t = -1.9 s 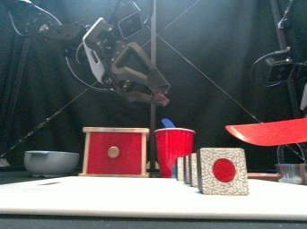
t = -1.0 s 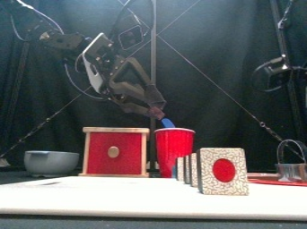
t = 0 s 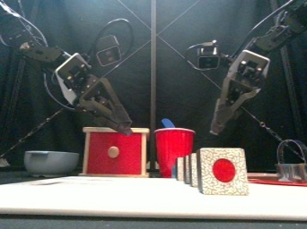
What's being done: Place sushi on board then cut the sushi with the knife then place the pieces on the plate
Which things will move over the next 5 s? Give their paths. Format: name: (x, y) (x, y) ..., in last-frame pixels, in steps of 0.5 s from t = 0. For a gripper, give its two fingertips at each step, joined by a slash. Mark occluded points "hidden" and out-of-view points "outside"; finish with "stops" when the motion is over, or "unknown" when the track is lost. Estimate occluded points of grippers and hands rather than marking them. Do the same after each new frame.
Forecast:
sushi piece with green centre: (189, 169) (189, 169) (189, 169) (202, 154) (209, 146) hidden hidden hidden hidden hidden hidden
sushi piece with red centre: (199, 169) (199, 169) (199, 169) (199, 169) (199, 169) (199, 169) (199, 169) (199, 169) (197, 169) (207, 165) (222, 158)
robot's left gripper: (123, 121)/(120, 110) (121, 125)/(118, 114) (118, 127)/(115, 117) (117, 130)/(114, 121) (117, 131)/(114, 121) (117, 132)/(114, 122) (116, 132)/(114, 122) (116, 133)/(114, 122) (115, 134)/(113, 123) (113, 135)/(111, 125) (111, 137)/(109, 127)
robot's right gripper: (218, 111)/(214, 124) (194, 142)/(191, 147) (189, 157)/(188, 159) (205, 132)/(205, 137) (210, 146)/(214, 149) (214, 166)/(222, 168) (209, 136)/(212, 143) (210, 134)/(206, 143) (206, 140)/(201, 148) (197, 144)/(196, 149) (226, 135)/(229, 139)

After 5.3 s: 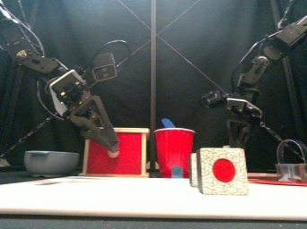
sushi piece with red centre: (232, 153) (239, 168) stops
sushi piece with green centre: (208, 170) (208, 170) (208, 170) (208, 170) (206, 169) (201, 162) (224, 134) (253, 156) (266, 169) (270, 169) (270, 169)
robot's left gripper: (111, 137)/(109, 127) (111, 138)/(109, 129) (111, 138)/(109, 129) (110, 139)/(109, 129) (110, 139)/(109, 129) (109, 140)/(107, 130) (107, 141)/(105, 132) (107, 142)/(105, 133) (107, 142)/(105, 133) (107, 142)/(105, 134) (108, 141)/(107, 132)
robot's right gripper: (232, 144)/(237, 147) (236, 161)/(244, 162) (224, 128)/(228, 132) (220, 95)/(209, 113) (214, 128)/(202, 141) (198, 139)/(195, 146) (222, 124)/(224, 129) (249, 147)/(254, 149) (255, 155)/(263, 157) (235, 124)/(238, 133) (231, 91)/(218, 114)

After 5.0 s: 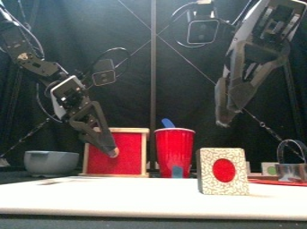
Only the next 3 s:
sushi piece with red centre: (222, 171) (223, 171) (222, 171) (218, 155) (226, 137) (240, 146) hidden
robot's left gripper: (108, 141)/(107, 132) (108, 141)/(106, 133) (108, 142)/(106, 133) (108, 142)/(106, 133) (106, 143)/(105, 134) (109, 134)/(108, 124) (109, 134)/(108, 124)
robot's right gripper: (231, 91)/(218, 114) (221, 100)/(207, 125) (237, 148)/(218, 161) (218, 140)/(211, 147) (225, 132)/(228, 135) (246, 152)/(253, 153) (247, 165)/(258, 165)

